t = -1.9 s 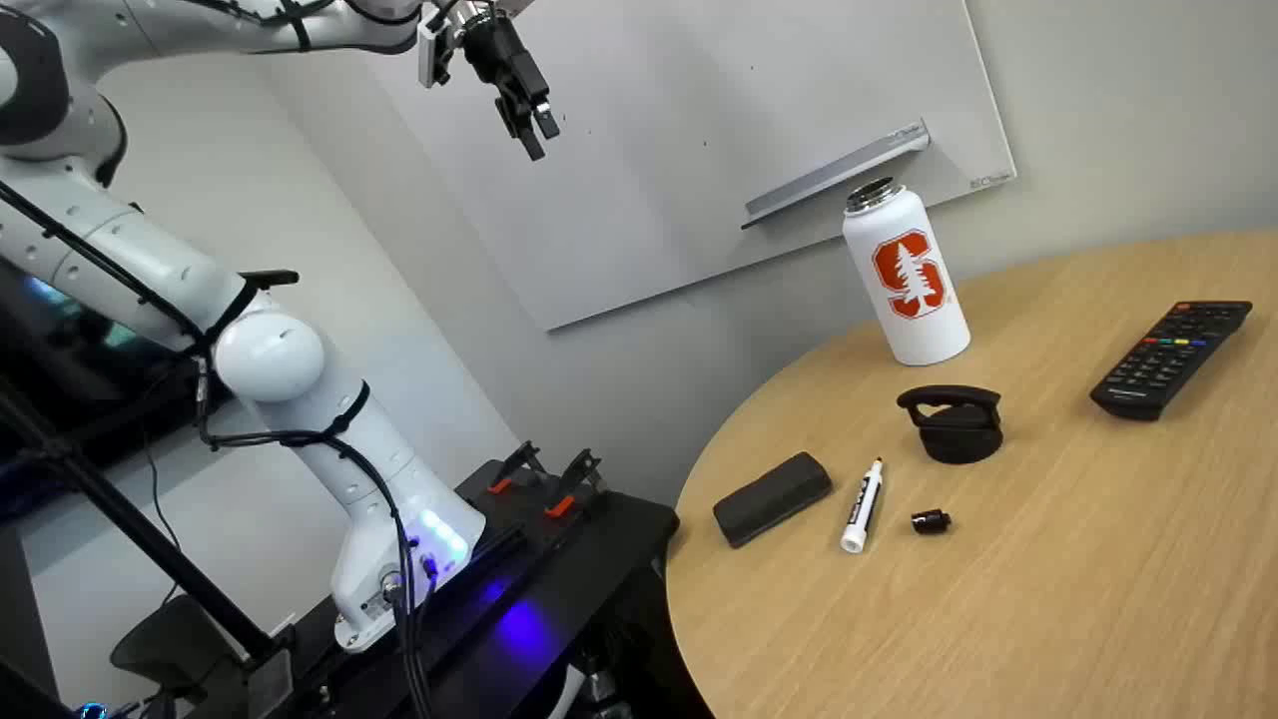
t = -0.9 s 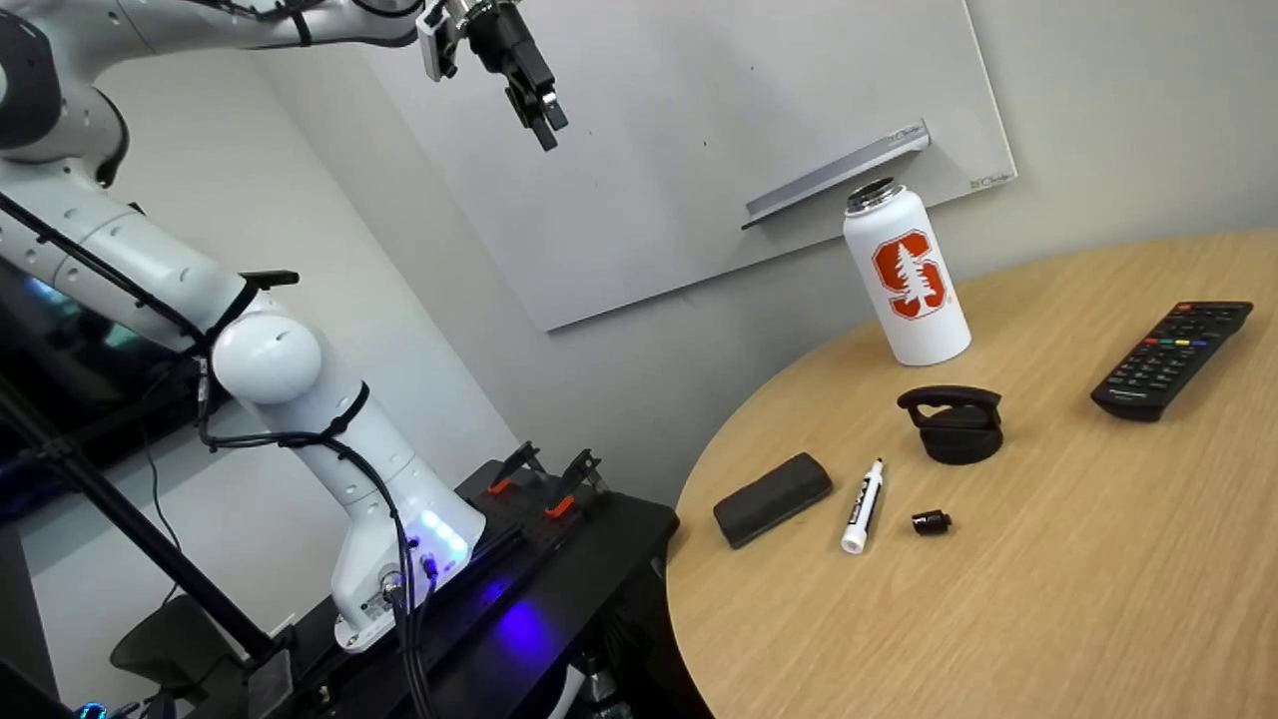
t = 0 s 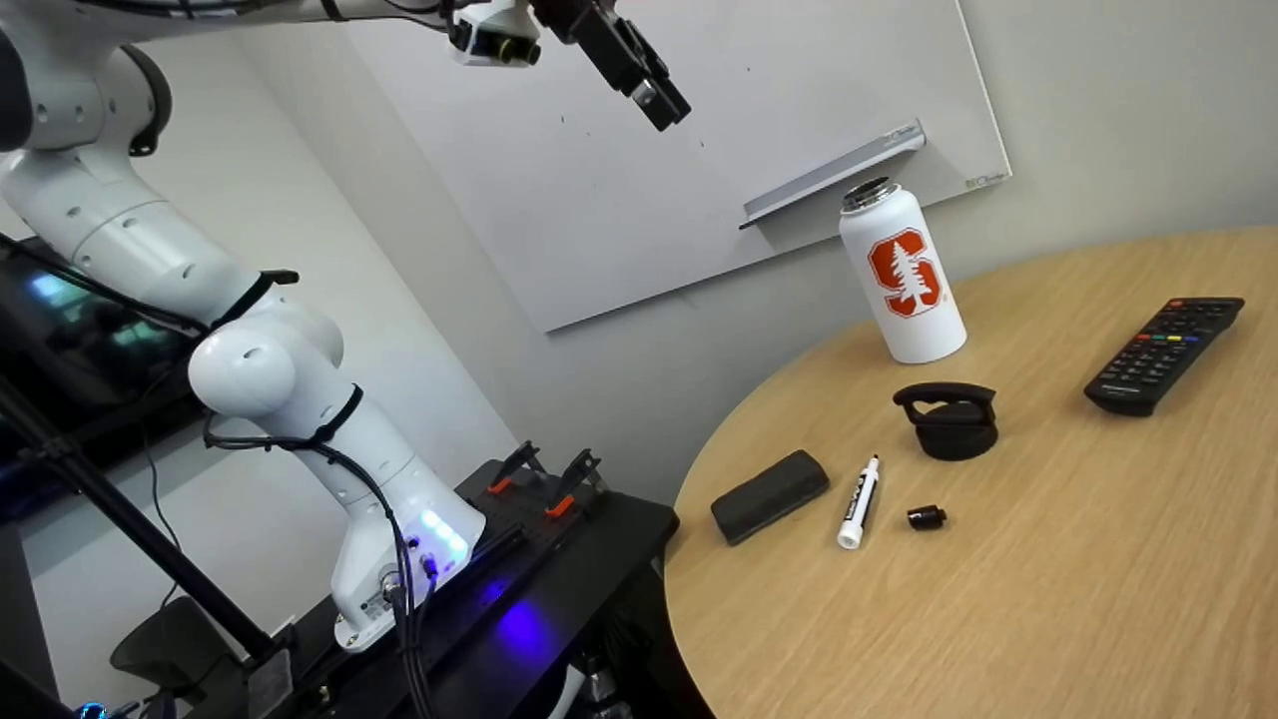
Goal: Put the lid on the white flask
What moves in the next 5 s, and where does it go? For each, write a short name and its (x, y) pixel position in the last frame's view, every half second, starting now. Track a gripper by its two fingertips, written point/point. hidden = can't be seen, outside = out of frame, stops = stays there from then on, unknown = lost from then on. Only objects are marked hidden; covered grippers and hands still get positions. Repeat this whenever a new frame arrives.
gripper: (675, 120)/(685, 116) (690, 120)/(704, 108) (780, 232)/(815, 190) (837, 325)/(876, 278) (867, 374)/(906, 327) (885, 392)/(927, 340) (895, 397)/(936, 345) (912, 403)/(949, 351) (919, 426)/(950, 382) (938, 417)/(949, 401) (960, 392)/(968, 380)

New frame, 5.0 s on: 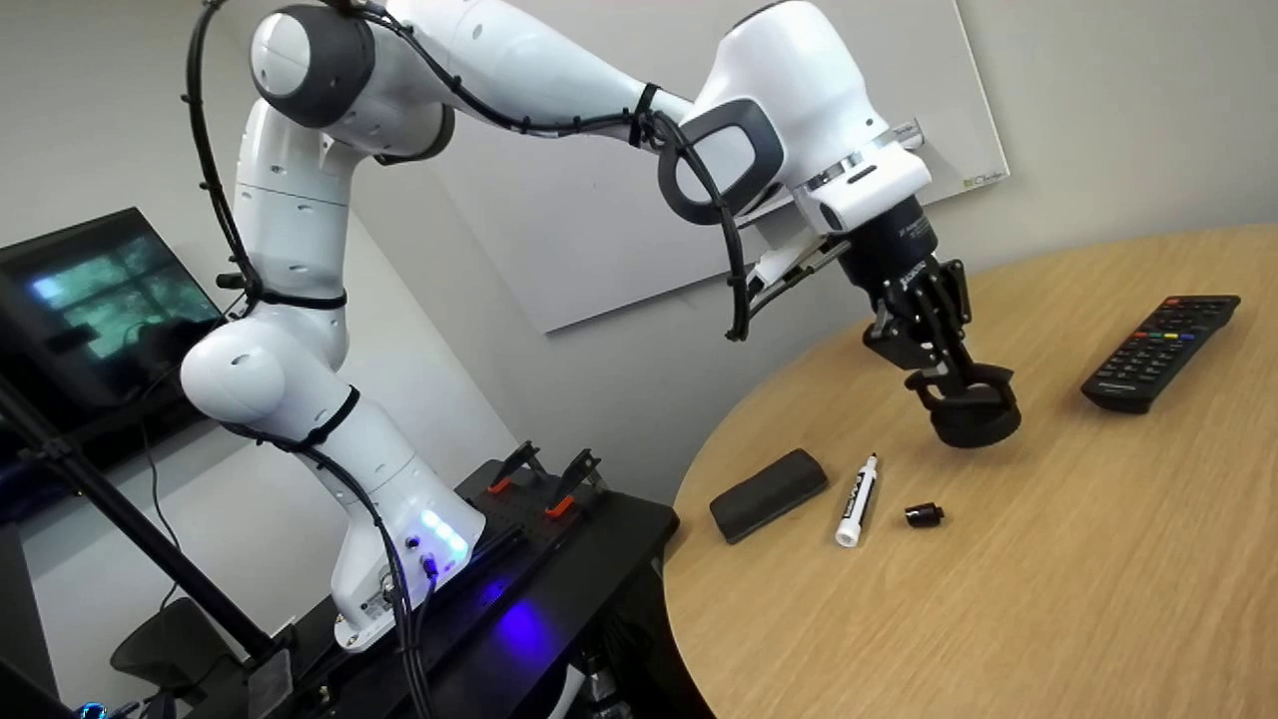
black flask lid with handle: (968, 405) (976, 312) (912, 203) (845, 162) (848, 149) (846, 119) (841, 111) (845, 127) (855, 150) stops
gripper: (960, 392)/(968, 380) (968, 302)/(976, 290) (903, 179)/(907, 170) (842, 156)/(843, 150) (846, 157)/(847, 151) (843, 101)/(842, 97) (837, 93)/(835, 89) (838, 119)/(837, 116) (854, 136)/(852, 133) stops

